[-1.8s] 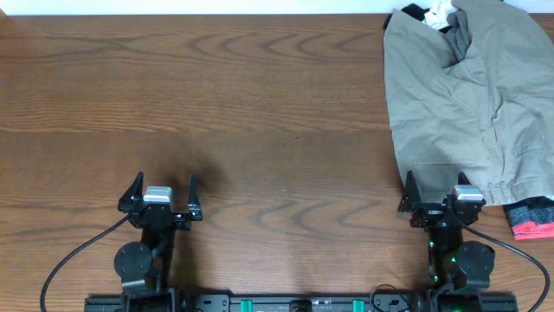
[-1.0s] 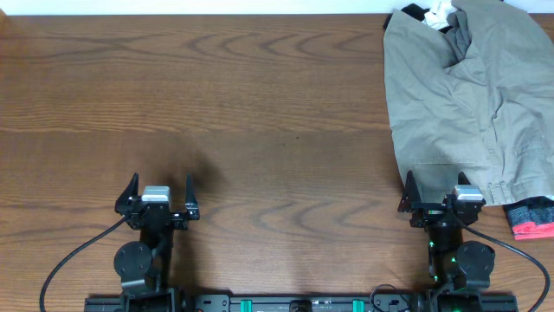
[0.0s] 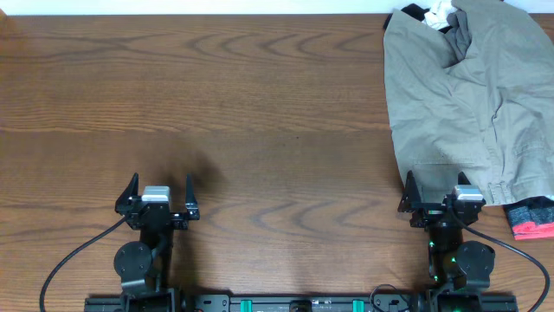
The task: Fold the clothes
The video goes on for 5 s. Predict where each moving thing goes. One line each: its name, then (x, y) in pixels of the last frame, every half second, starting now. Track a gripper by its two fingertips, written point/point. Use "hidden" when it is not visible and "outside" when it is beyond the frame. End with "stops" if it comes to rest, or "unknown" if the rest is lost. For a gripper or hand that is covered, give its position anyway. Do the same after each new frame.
robot's left gripper: (143, 173)/(191, 175) (144, 173)/(191, 175) (152, 166)/(197, 168) (148, 105)/(191, 102) (169, 134)/(205, 127) (181, 138)/(214, 126) (191, 128)/(222, 118) (198, 122)/(235, 118) stops
robot's right gripper: (409, 172)/(456, 173) (420, 168)/(470, 172) (434, 144)/(490, 146) (419, 44)/(476, 33) (399, 57)/(445, 44) (427, 57)/(475, 54) (450, 98)/(485, 104) (475, 131)/(504, 150) (464, 144)/(485, 157) (467, 134)/(495, 148) (479, 137)/(479, 137)

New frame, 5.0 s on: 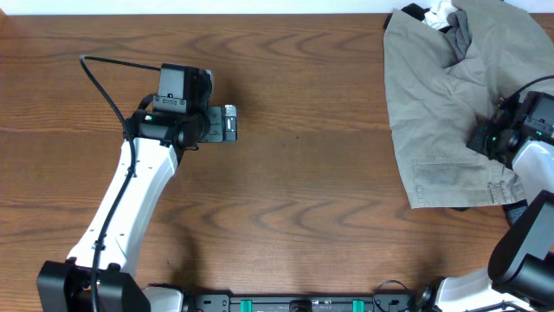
khaki shorts: (472, 108) (463, 94) (362, 92) (280, 92) (275, 95) (275, 95) (275, 95) (275, 92) (274, 86) (273, 81) (274, 78)
robot's left gripper: (194, 120)/(236, 121) (166, 111)/(210, 107) (129, 120)/(176, 110) (129, 133)/(175, 123) (189, 149)/(234, 154) (209, 176)/(248, 179) (211, 178)/(244, 171) (226, 180)/(233, 175) (217, 172)/(218, 171) (212, 122)/(212, 121) (211, 105)/(211, 105)
robot's right gripper: (479, 137)/(479, 137) (435, 45)/(435, 45) (288, 3)/(288, 3) (244, 29)/(264, 20) (312, 81)/(351, 74) (295, 123)/(330, 107) (297, 127)/(326, 113) (315, 114)/(343, 104) (287, 140)/(308, 126) (270, 143)/(289, 128) (244, 143)/(263, 131)

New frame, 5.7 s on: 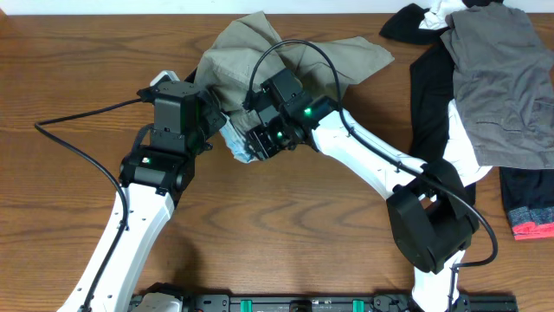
khaki shorts: (275, 76) (260, 88) (244, 99) (264, 104) (366, 109) (407, 111) stops
robot's left gripper: (209, 105)/(209, 104) (194, 102)/(195, 102) (148, 78)/(149, 77) (115, 70)/(116, 70) (151, 88)/(152, 88) (235, 76)/(262, 65) (283, 81)/(302, 68) (299, 78)/(319, 69) (310, 97)/(333, 101) (305, 106)/(328, 100) (309, 108)/(327, 85)
robot's right gripper: (248, 149)/(264, 140) (284, 107)/(284, 107) (322, 32)/(322, 32) outside outside (414, 8)/(414, 8) (411, 13)/(411, 13) (406, 16)/(406, 16) (406, 18)/(406, 18) stops

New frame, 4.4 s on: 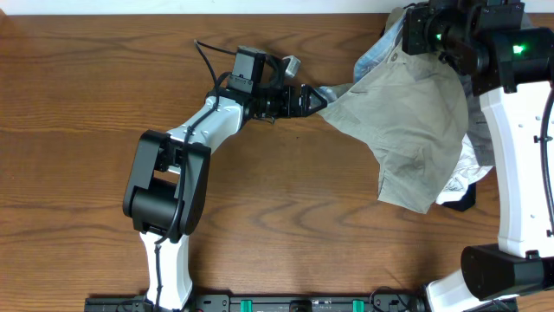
khaki shorts: (406, 111) (405, 111) (405, 111) (400, 108) (308, 87) (290, 93) (274, 104) (262, 117) (259, 127) (265, 131) (266, 133)
robot's left gripper: (304, 105)/(327, 102) (309, 104)/(328, 83) (323, 112)/(335, 96) (317, 84)/(318, 84) (238, 23)/(239, 22) (226, 56)/(226, 55) (180, 80)/(180, 79) (224, 83)/(225, 83) (275, 129)/(276, 129) (320, 184)/(320, 184) (279, 174)/(280, 174)
robot's right gripper: (406, 18)/(406, 18) (405, 18)/(405, 18) (402, 19)/(402, 19) (404, 21)/(404, 21) (401, 19)/(401, 19) (390, 22)/(390, 22) (395, 21)/(395, 21) (353, 23)/(356, 22) (355, 10)/(364, 8) (376, 5)/(387, 3) (295, 43)/(310, 37)

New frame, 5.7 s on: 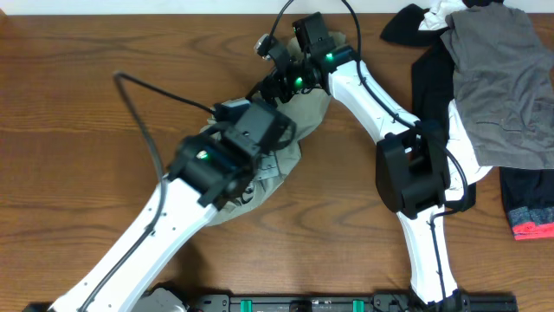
khaki shorts: (268, 137) (277, 135) (286, 133) (308, 150) (313, 154) (313, 154) (313, 148) (307, 125) (291, 133) (276, 140) (268, 145)
robot's left gripper: (253, 158)/(254, 158) (244, 153)/(245, 153) (236, 150)/(237, 150) (221, 147)/(222, 147) (225, 148)/(226, 148) (225, 148)/(226, 147) (226, 145)/(226, 144) (203, 111)/(204, 111) (183, 114)/(184, 114) (209, 130)/(210, 129) (207, 129)/(208, 129)
robot's right gripper: (248, 99)/(266, 81) (260, 103)/(267, 96) (308, 76)/(308, 76) (354, 125)/(359, 125) (332, 88)/(356, 83) (314, 120)/(334, 114) (315, 105)/(315, 105) (338, 42)/(338, 42) (361, 50)/(361, 50) (290, 72)/(308, 62) (238, 116)/(256, 100)

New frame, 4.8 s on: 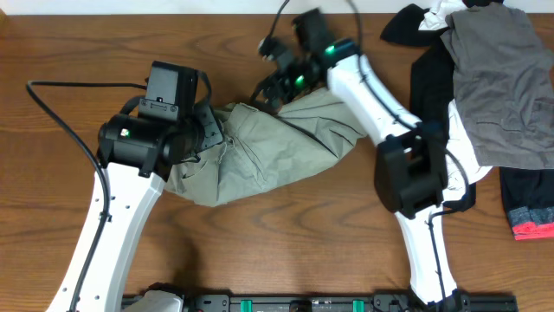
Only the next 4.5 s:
khaki shorts: (267, 145) (270, 145) (267, 120) (255, 91) (273, 116) (281, 141) (275, 140) (274, 146) stops
robot's left gripper: (208, 129)/(209, 129) (207, 129)/(208, 129) (199, 123)/(200, 122) (149, 84)/(150, 84) (101, 69)/(103, 69) (127, 76)/(128, 76) (171, 57)/(173, 57) (138, 69)/(181, 57) (158, 93)/(189, 84) (207, 117)/(207, 117)
robot's right gripper: (249, 103)/(267, 89) (241, 120)/(246, 116) (270, 60)/(270, 60) (318, 8)/(318, 8) (377, 17)/(377, 17) (362, 20)/(362, 20) (317, 25)/(318, 25) (303, 40)/(336, 33) (332, 66)/(340, 65) (330, 100)/(330, 100)

